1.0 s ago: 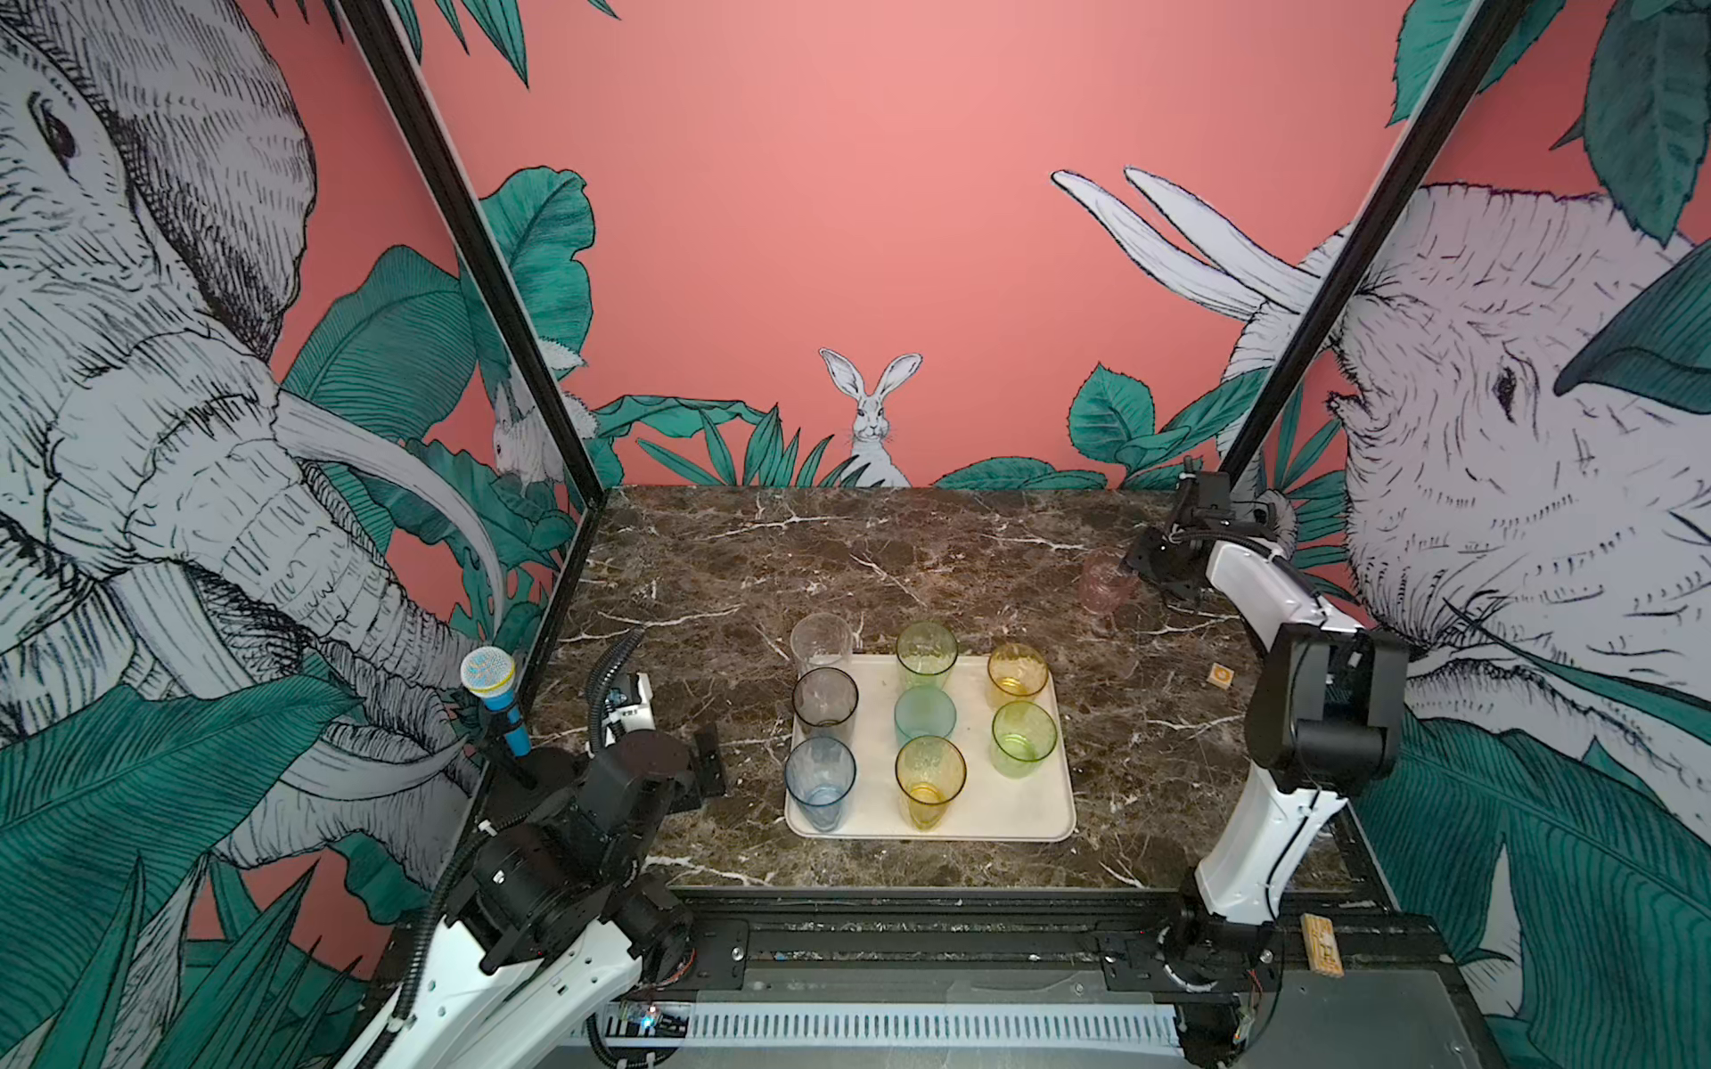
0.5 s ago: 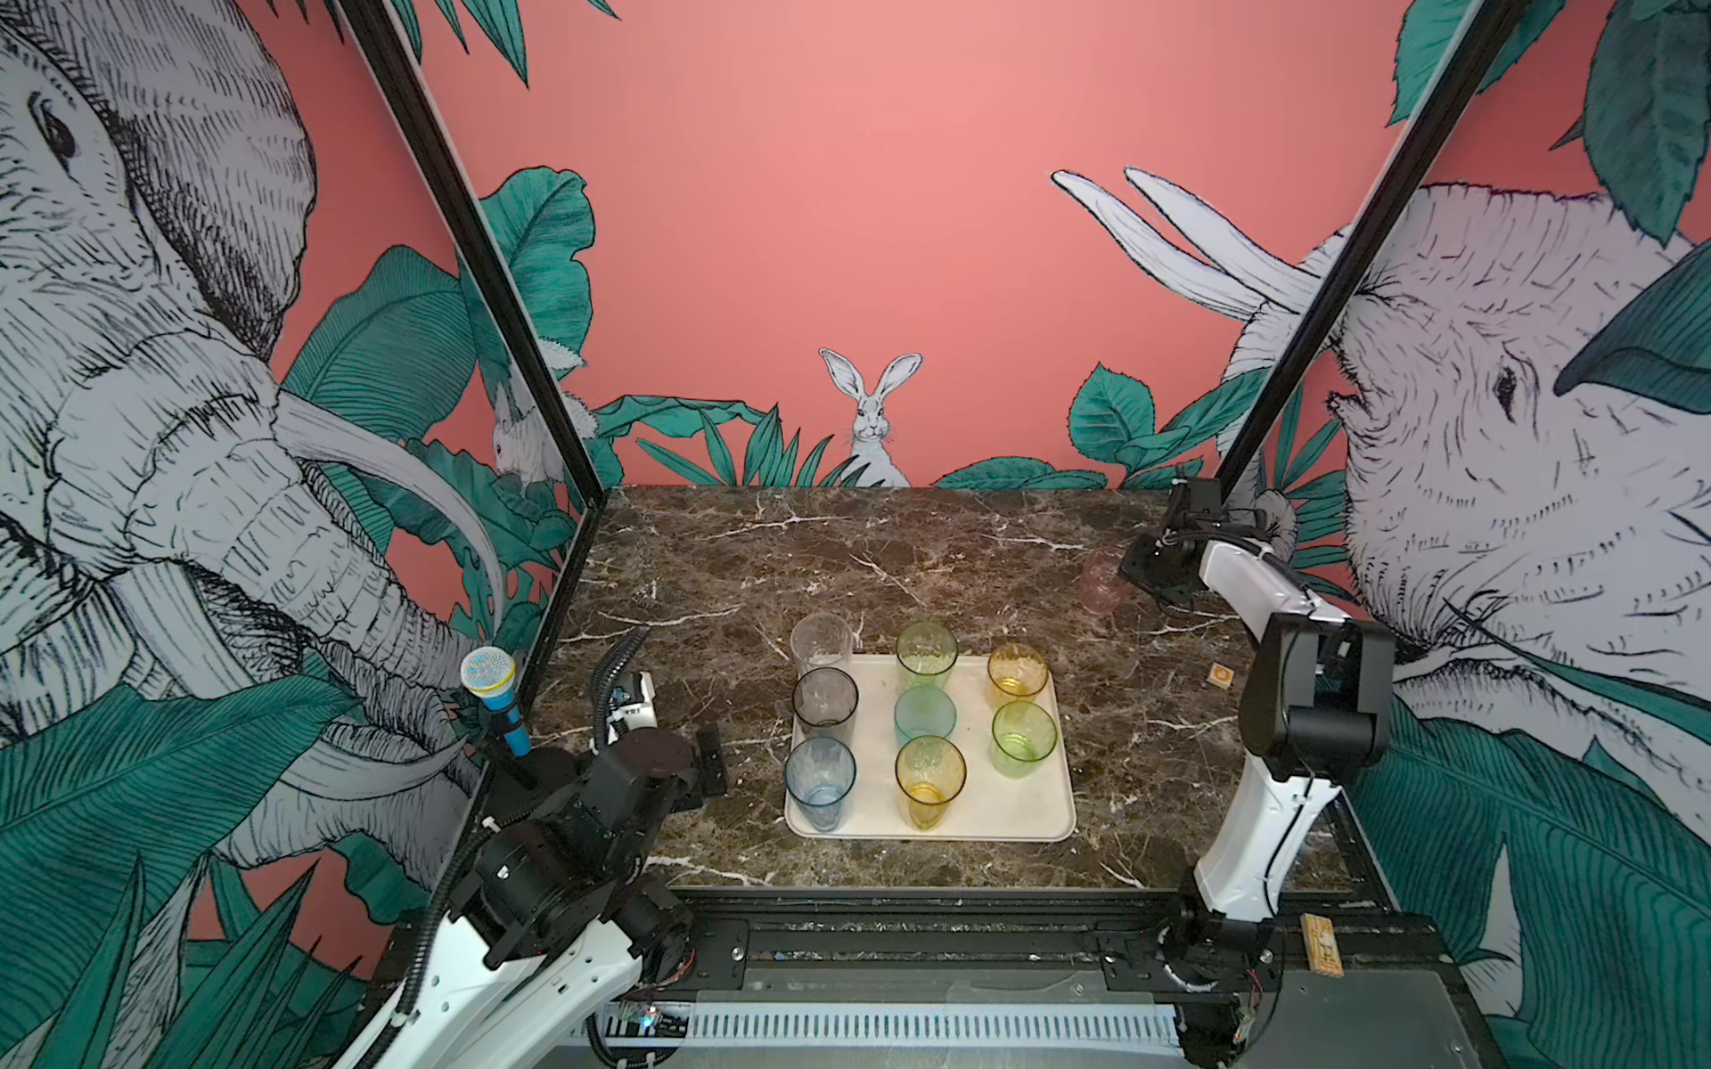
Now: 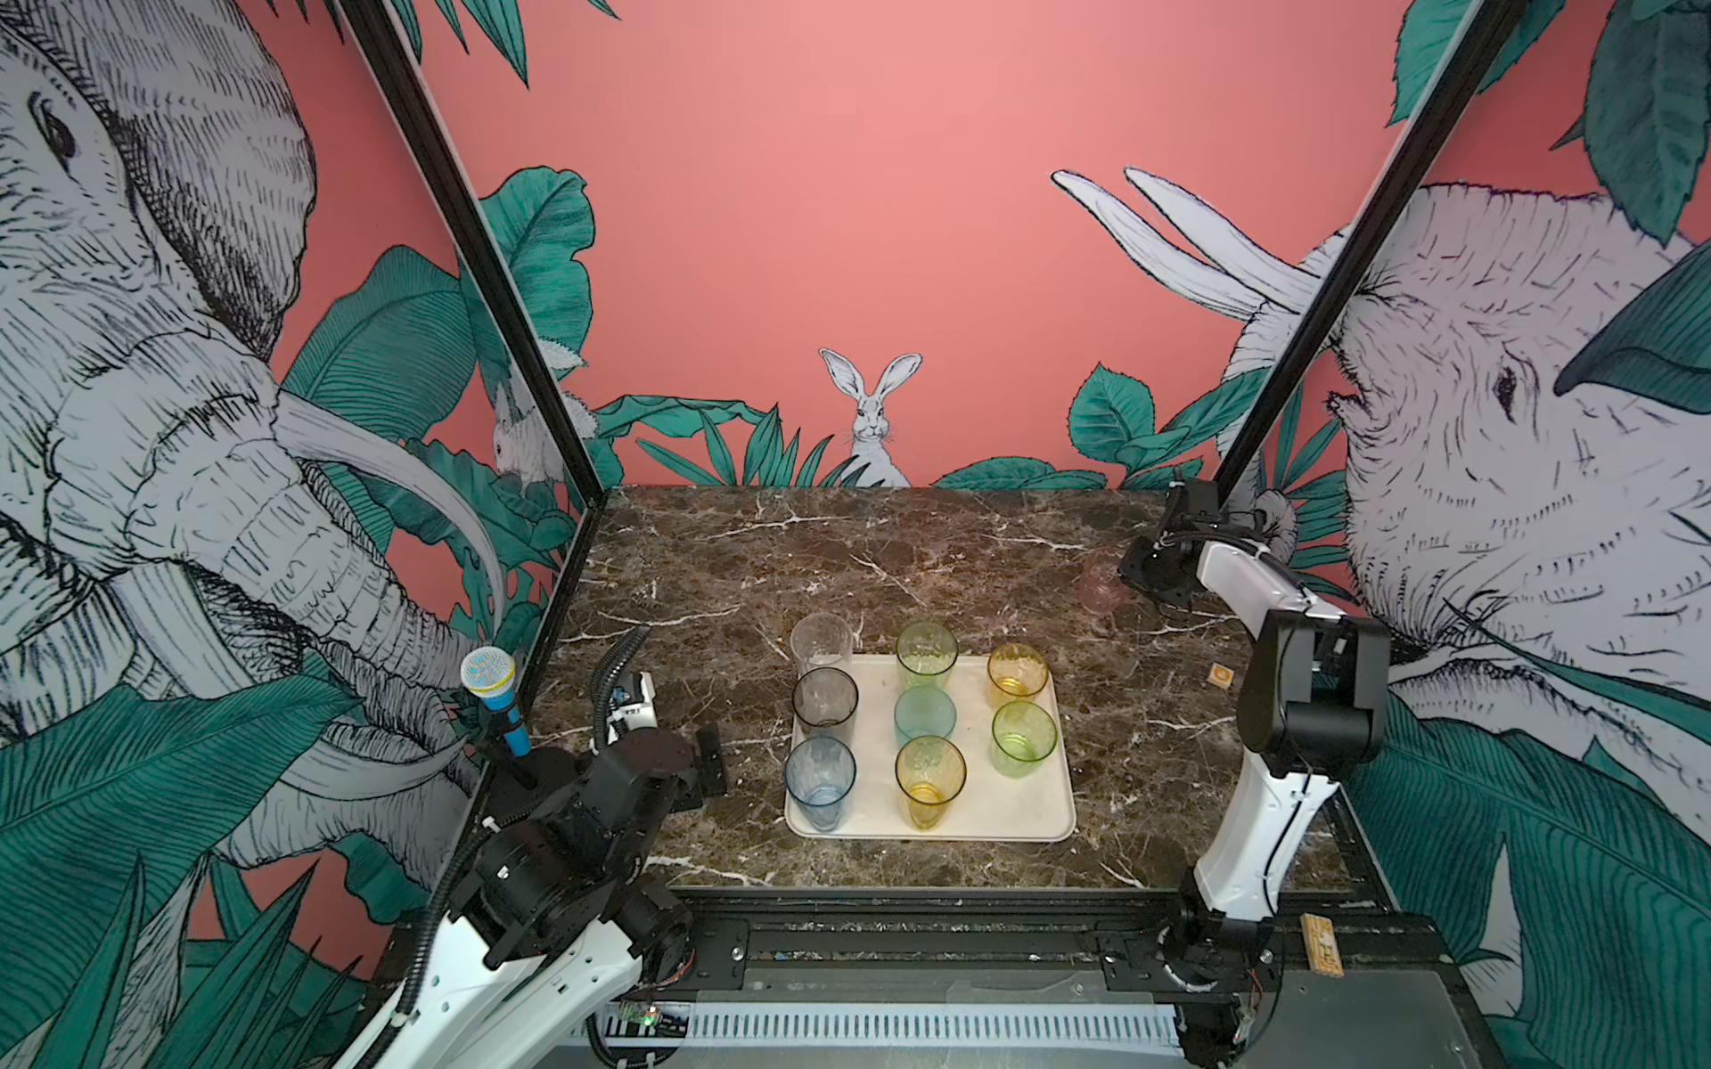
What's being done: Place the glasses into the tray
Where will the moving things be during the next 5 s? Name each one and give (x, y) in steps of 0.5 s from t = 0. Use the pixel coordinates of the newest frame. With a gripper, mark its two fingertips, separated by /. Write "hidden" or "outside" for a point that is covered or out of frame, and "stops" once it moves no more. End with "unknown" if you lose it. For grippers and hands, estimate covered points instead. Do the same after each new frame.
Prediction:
pink translucent glass: (1102, 588) (1100, 586) (1112, 570) (1135, 565) (1117, 623) (1113, 693) (1108, 749) (1078, 803) (1052, 815) (1040, 807) (1037, 803)
right gripper: (1117, 575)/(1128, 583) (1116, 575)/(1126, 583) (1128, 561)/(1139, 569) (1152, 565)/(1162, 573) (1143, 625)/(1153, 631) (1139, 696)/(1150, 701) (1132, 747)/(1145, 753) (1097, 795)/(1110, 800) (1073, 807)/(1084, 812) (1056, 802)/(1066, 807) (1053, 799)/(1064, 804)

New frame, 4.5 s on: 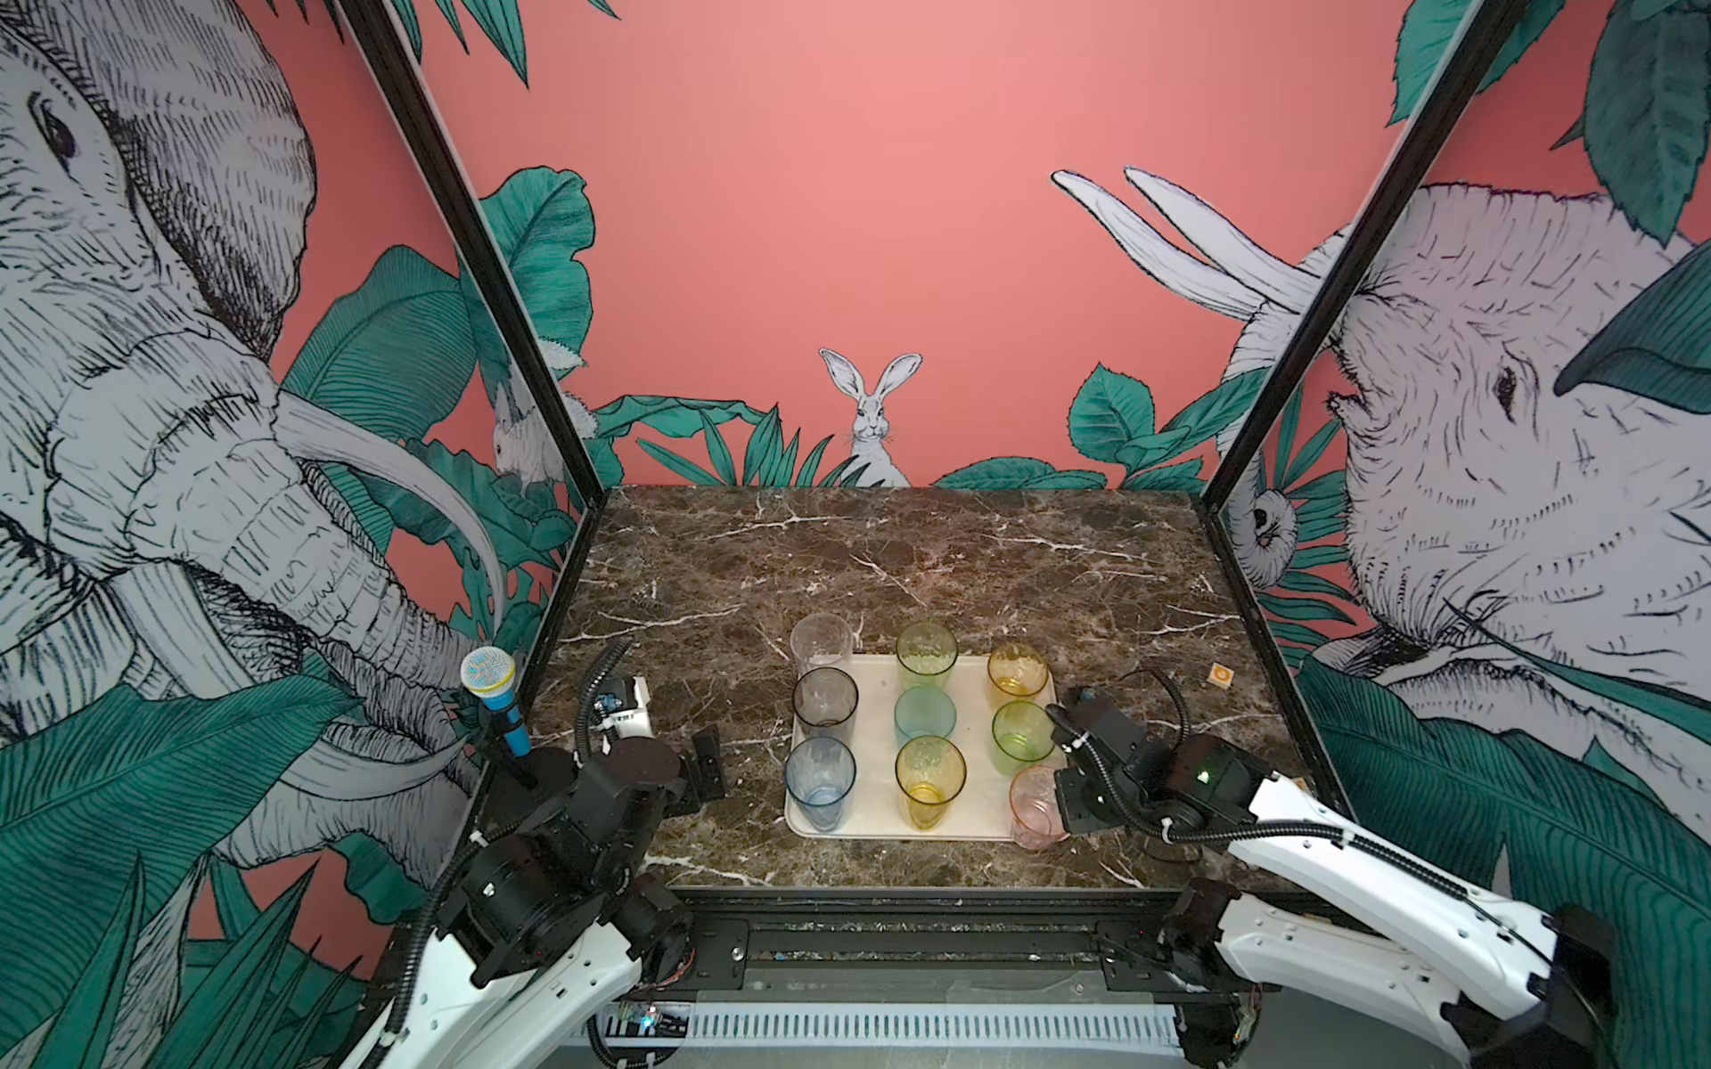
left gripper: (615, 756)/(709, 751) (615, 756)/(709, 751) (615, 756)/(709, 751) (615, 756)/(709, 751) (615, 756)/(709, 751) (615, 756)/(709, 751) (615, 756)/(709, 751) (620, 723)/(727, 719) (618, 687)/(731, 684) (600, 678)/(707, 675) (609, 691)/(711, 686)
right gripper: (1056, 802)/(1067, 807) (1053, 799)/(1064, 804) (1051, 796)/(1061, 802) (1048, 794)/(1059, 799) (1044, 792)/(1054, 797) (1038, 787)/(1058, 794) (1037, 760)/(1078, 772) (1059, 703)/(1130, 709) (1085, 654)/(1177, 654) (1108, 648)/(1204, 648) (1115, 669)/(1208, 674)

